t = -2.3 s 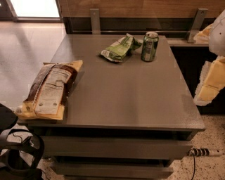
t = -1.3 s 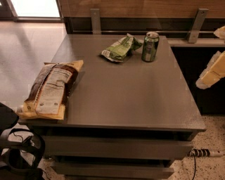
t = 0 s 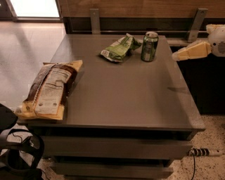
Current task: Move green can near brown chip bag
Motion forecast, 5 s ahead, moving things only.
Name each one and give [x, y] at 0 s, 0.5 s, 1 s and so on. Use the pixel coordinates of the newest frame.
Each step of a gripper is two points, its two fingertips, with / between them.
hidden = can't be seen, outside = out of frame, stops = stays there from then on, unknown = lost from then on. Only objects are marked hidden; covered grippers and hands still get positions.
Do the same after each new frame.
green soda can: [150, 47] [150, 47] [150, 47] [150, 47] [150, 47] [150, 47] [150, 47] [149, 47] [148, 47] [147, 46] [146, 45]
robot gripper: [173, 57]/[207, 27] [166, 55]/[198, 29] [158, 53]/[188, 30] [152, 53]/[179, 32] [147, 53]/[172, 34] [141, 54]/[165, 35] [139, 51]/[155, 36] [140, 48]/[150, 38] [140, 47]/[147, 38] [138, 46]/[146, 38] [136, 45]/[145, 36]

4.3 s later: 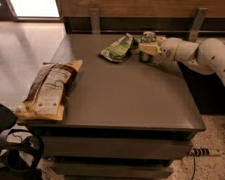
green soda can: [147, 47] [146, 45] [145, 44] [140, 45] [129, 54] [120, 61] [115, 66] [108, 74] [97, 88] stops
robot gripper: [139, 46]/[147, 38] [137, 45]/[145, 36] [135, 44]/[144, 35] [129, 46]/[139, 36] [118, 55]/[128, 43] [108, 63]/[120, 49] [103, 68]/[115, 54] [96, 76]/[108, 61] [85, 90]/[96, 74] stops

